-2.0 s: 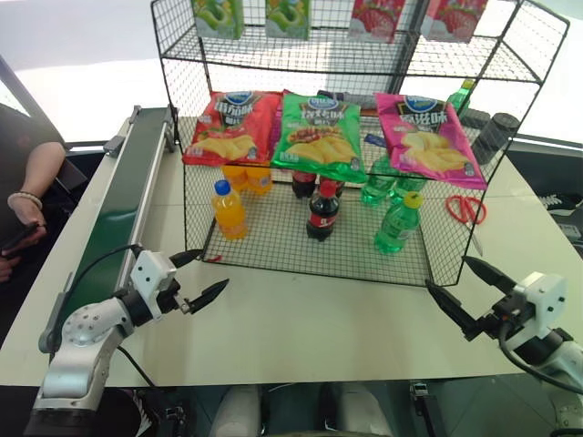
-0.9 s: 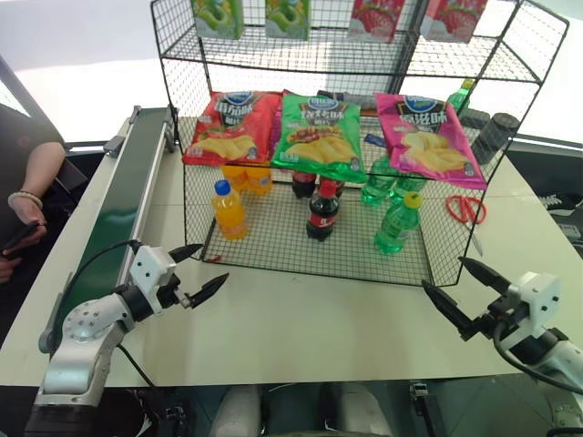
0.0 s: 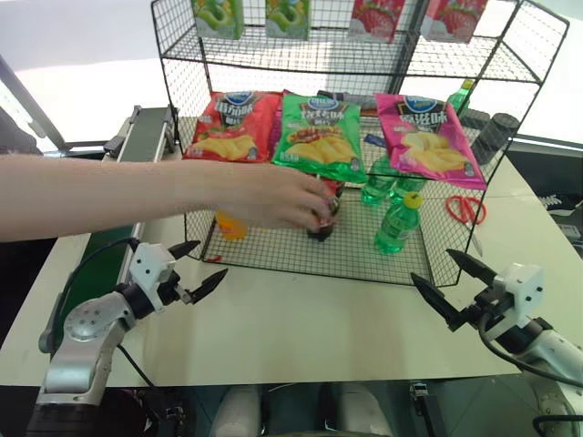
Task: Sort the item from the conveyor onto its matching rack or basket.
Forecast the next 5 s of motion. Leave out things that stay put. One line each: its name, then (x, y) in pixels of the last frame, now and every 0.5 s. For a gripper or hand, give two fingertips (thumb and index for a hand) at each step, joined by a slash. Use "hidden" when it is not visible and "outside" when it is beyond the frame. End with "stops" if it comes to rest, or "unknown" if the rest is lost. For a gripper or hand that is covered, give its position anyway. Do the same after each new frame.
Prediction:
green soda bottle with yellow cap: (398, 224) (398, 224) (395, 224) (250, 159) (77, 70) (131, 88) (132, 97) (124, 112) (118, 128) (109, 146) (100, 165)
left gripper: (201, 241)/(229, 268) (204, 238)/(230, 265) (204, 239)/(230, 265) (204, 239)/(230, 266) (192, 237)/(222, 261) (141, 227)/(181, 241) (84, 235)/(132, 232) (89, 237)/(136, 233) (87, 233)/(133, 229) (82, 236)/(128, 229) (73, 239)/(120, 231)
right gripper: (410, 272)/(445, 249) (408, 271)/(444, 249) (407, 270)/(443, 248) (405, 270)/(440, 247) (391, 260)/(424, 236) (358, 250)/(388, 222) (313, 260)/(339, 229) (299, 271)/(326, 240) (290, 278)/(315, 244) (286, 280)/(310, 246) (284, 281)/(307, 245)
hand on the left: (324, 202)/(337, 195) (421, 218)/(450, 215) (414, 208)/(428, 205) (239, 126)/(257, 104) (54, 44)/(69, 35) (113, 67)/(123, 57) (87, 76)/(95, 62) outside outside outside outside
hand on the right: outside outside outside (77, 204)/(70, 214) outside outside outside (56, 234)/(46, 244) (27, 235)/(18, 248) (24, 236)/(12, 248) (20, 239)/(6, 248)

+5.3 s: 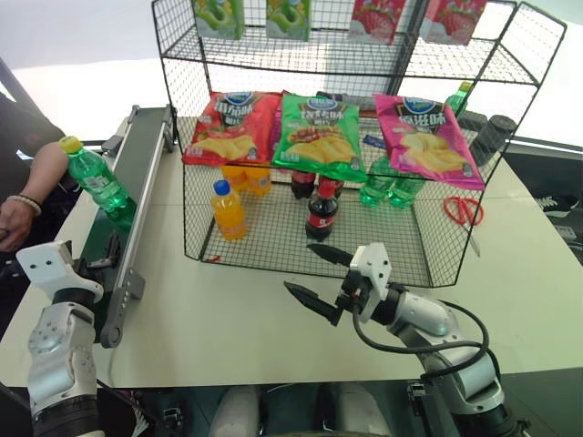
green soda bottle with yellow cap: (95, 176) (82, 201) (69, 224) (80, 209) (202, 223) (306, 249) (321, 255) (360, 236) (389, 224) (400, 221) (402, 220)
left gripper: (68, 241)/(116, 231) (58, 241)/(106, 230) (53, 239)/(97, 228) (70, 220)/(116, 214) (191, 228)/(228, 243) (297, 245)/(317, 279) (315, 240)/(333, 287) (301, 237)/(320, 276) (295, 235)/(315, 272) stops
right gripper: (283, 281)/(306, 245) (282, 282)/(305, 245) (281, 283)/(304, 247) (289, 279)/(310, 241) (291, 271)/(313, 232) (290, 265)/(314, 227) (295, 265)/(321, 233) (334, 235)/(371, 218) (367, 216)/(407, 210) (381, 209)/(420, 210) (385, 214)/(425, 213)

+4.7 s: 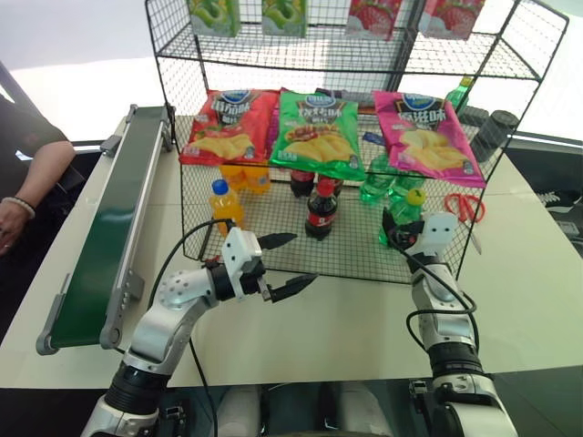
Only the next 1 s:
left gripper: (298, 235)/(319, 275) (296, 233)/(317, 270) (229, 229)/(255, 258)
right gripper: (384, 207)/(424, 209) (385, 219)/(425, 216) (375, 261)/(411, 241)
hand on the right: (11, 245)/(1, 252) (11, 230)/(2, 250) (13, 225)/(2, 245)

